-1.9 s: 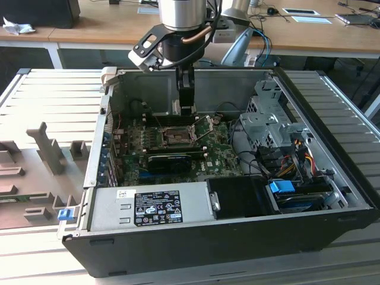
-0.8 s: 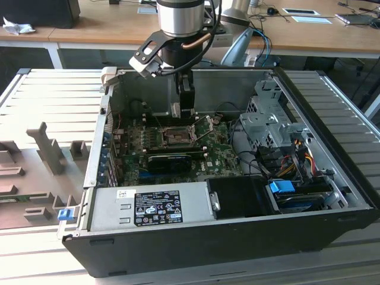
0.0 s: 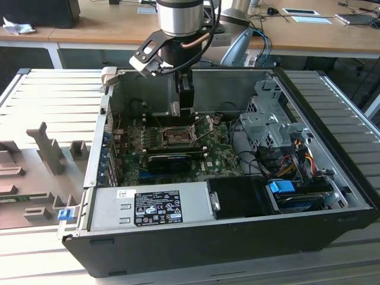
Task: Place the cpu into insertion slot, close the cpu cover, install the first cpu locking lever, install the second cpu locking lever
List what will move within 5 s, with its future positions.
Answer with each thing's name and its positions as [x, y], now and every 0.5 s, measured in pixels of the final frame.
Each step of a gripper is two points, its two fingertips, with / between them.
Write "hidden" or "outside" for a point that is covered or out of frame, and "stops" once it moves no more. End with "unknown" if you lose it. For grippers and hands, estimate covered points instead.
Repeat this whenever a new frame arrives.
silver CPU chip: [182, 109] [182, 110] [182, 111] [181, 112] [181, 112] [181, 113] [181, 114] [181, 115] [180, 116] stops
gripper: [185, 120]/[183, 108] [185, 121]/[182, 108] [185, 123]/[182, 110] [184, 124]/[182, 112] [184, 125]/[182, 112] [184, 125]/[182, 112] [184, 126]/[182, 113] [184, 126]/[182, 113] [184, 128]/[182, 116] stops

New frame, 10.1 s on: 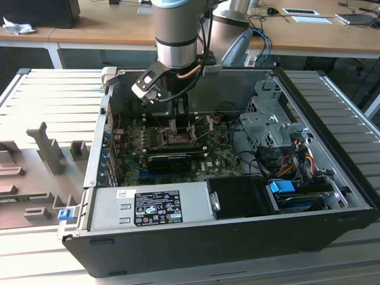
silver CPU chip: [179, 126] [178, 130] [178, 132] stops
gripper: [182, 138]/[180, 126] [181, 142]/[179, 129] [180, 145]/[178, 133] stops

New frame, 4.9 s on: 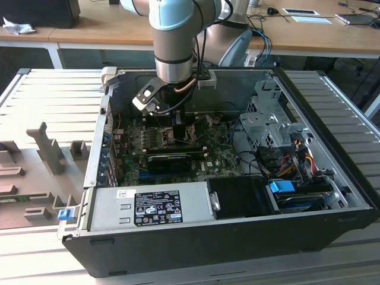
gripper: [180, 147]/[178, 133] [180, 147]/[178, 133] [180, 146]/[178, 132] [180, 146]/[178, 132] [179, 147]/[177, 133] [179, 147]/[177, 133] [179, 143]/[177, 132] [178, 138]/[178, 137] [178, 136]/[178, 136] stops

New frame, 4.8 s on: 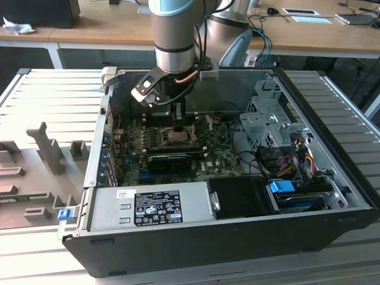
gripper: [180, 135]/[180, 135] [182, 136]/[182, 136] [181, 133]/[181, 133] [181, 131]/[181, 131] [181, 130]/[181, 129] [181, 129]/[181, 129] [181, 128]/[181, 128] [185, 128]/[185, 128] [188, 128]/[188, 127] stops

